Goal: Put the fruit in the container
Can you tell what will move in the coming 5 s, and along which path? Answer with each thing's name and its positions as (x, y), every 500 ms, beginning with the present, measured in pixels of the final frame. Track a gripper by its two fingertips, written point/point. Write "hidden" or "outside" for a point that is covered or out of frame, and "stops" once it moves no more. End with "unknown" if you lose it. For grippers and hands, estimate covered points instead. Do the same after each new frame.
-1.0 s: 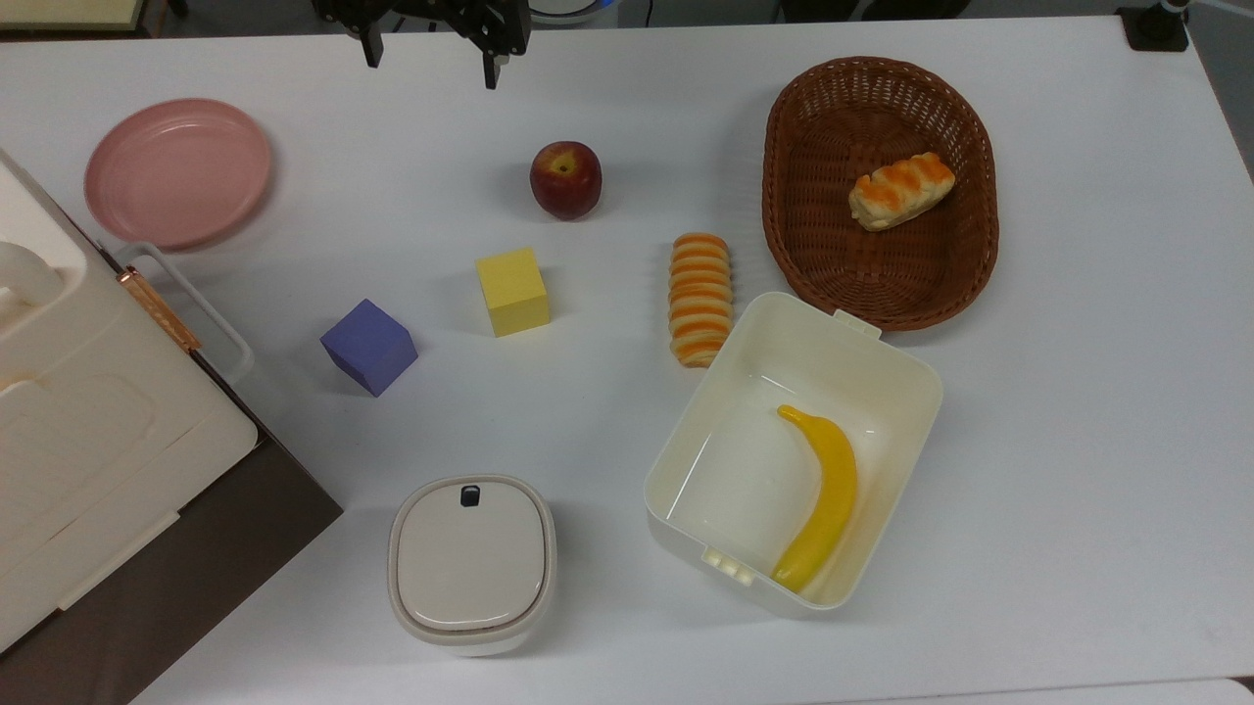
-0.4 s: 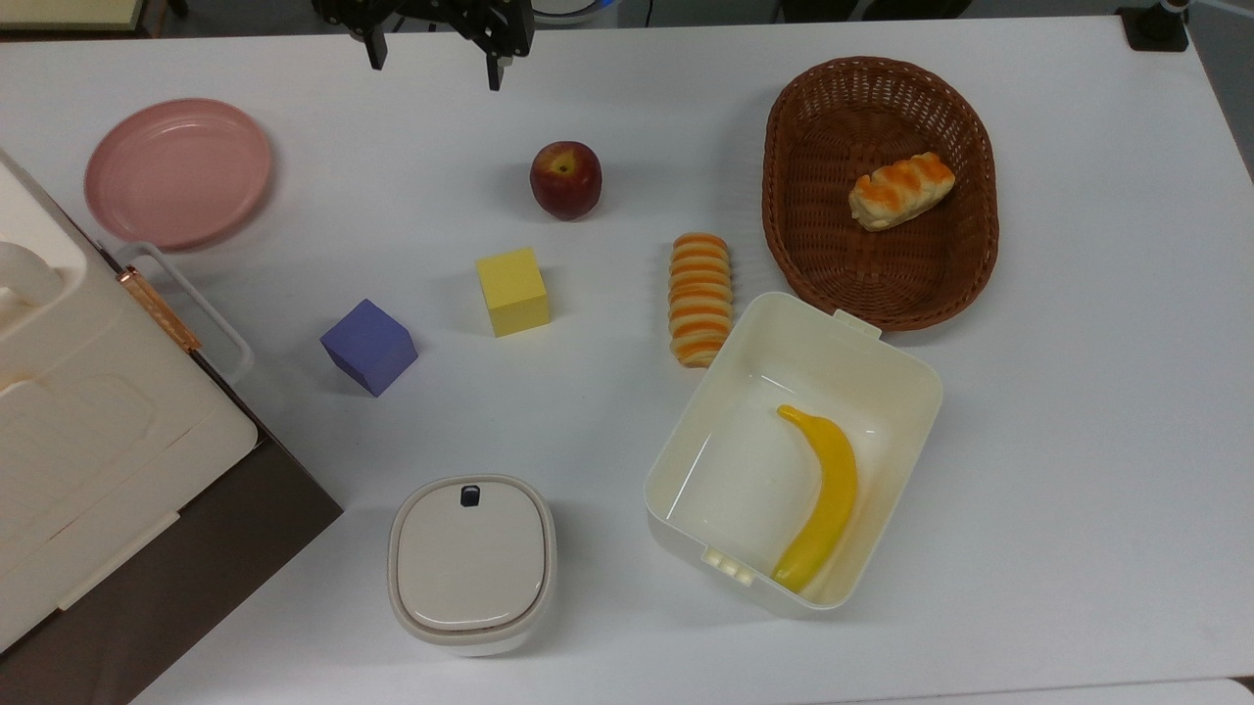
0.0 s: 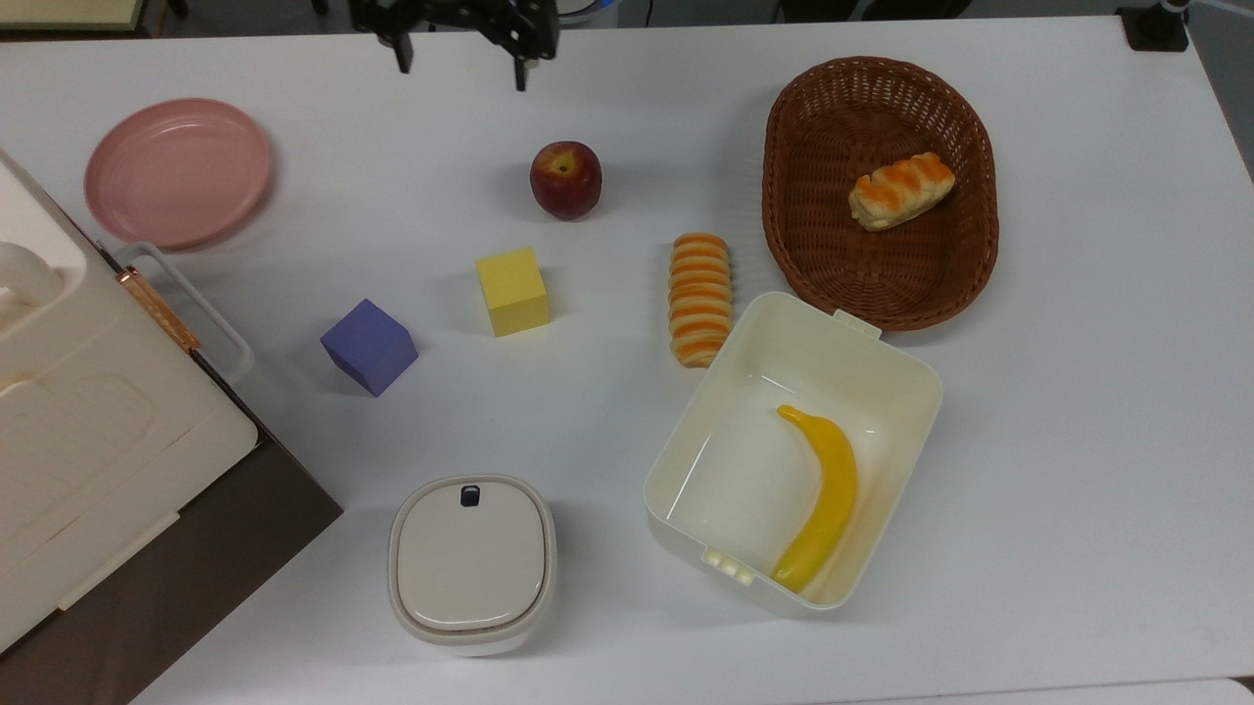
red apple: (566, 180) (566, 180) (566, 180) hidden (566, 180) (566, 180) hidden hidden (576, 188) (613, 217) (695, 291)
black two-finger gripper: (406, 70)/(521, 90) (501, 128)/(604, 135) (544, 166)/(642, 172) (529, 186)/(624, 192) (519, 178)/(614, 184) (517, 178)/(612, 186) (520, 185)/(611, 192) (533, 189)/(606, 197) (539, 191)/(610, 199) (573, 223)/(653, 228) (649, 304)/(744, 296)

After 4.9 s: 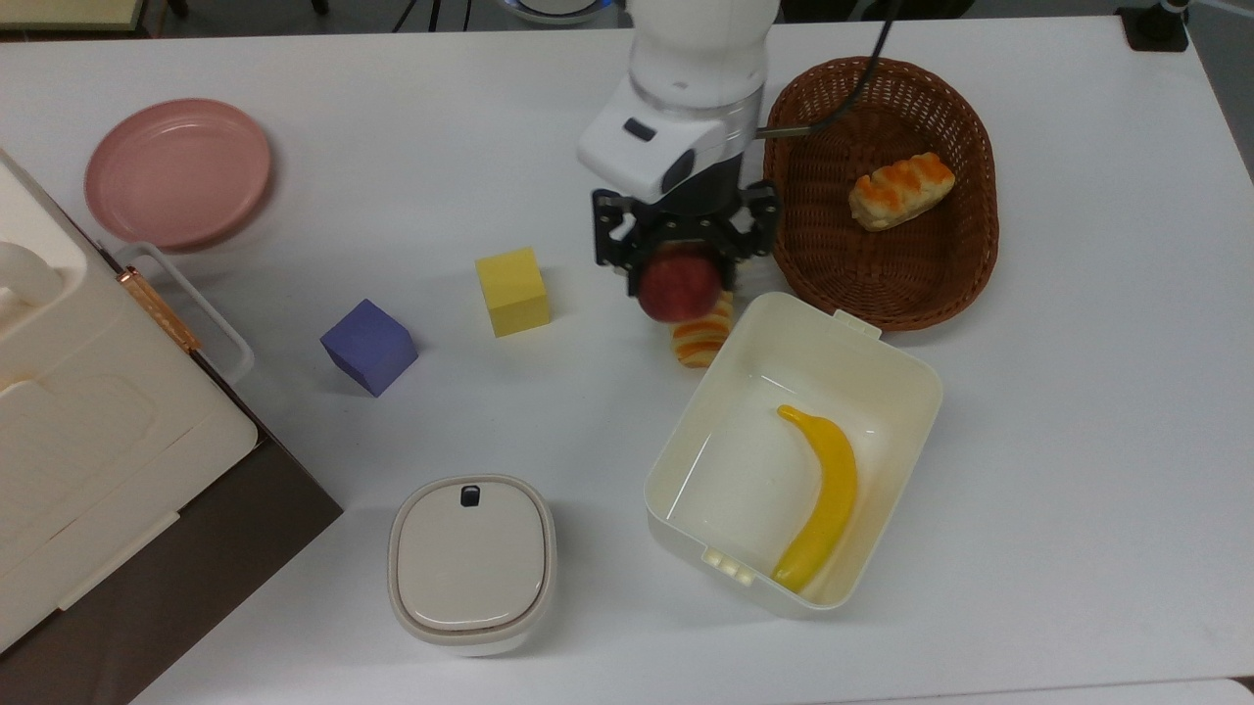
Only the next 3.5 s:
red apple: (678, 282) (762, 325) (802, 358) (744, 422) (723, 448) stops
black two-finger gripper: (633, 294)/(727, 288) (714, 343)/(814, 329) (753, 381)/(855, 360) (727, 380)/(843, 360) (568, 267)/(683, 270) (450, 145)/(566, 164) (406, 98)/(522, 121) (400, 96)/(517, 119)

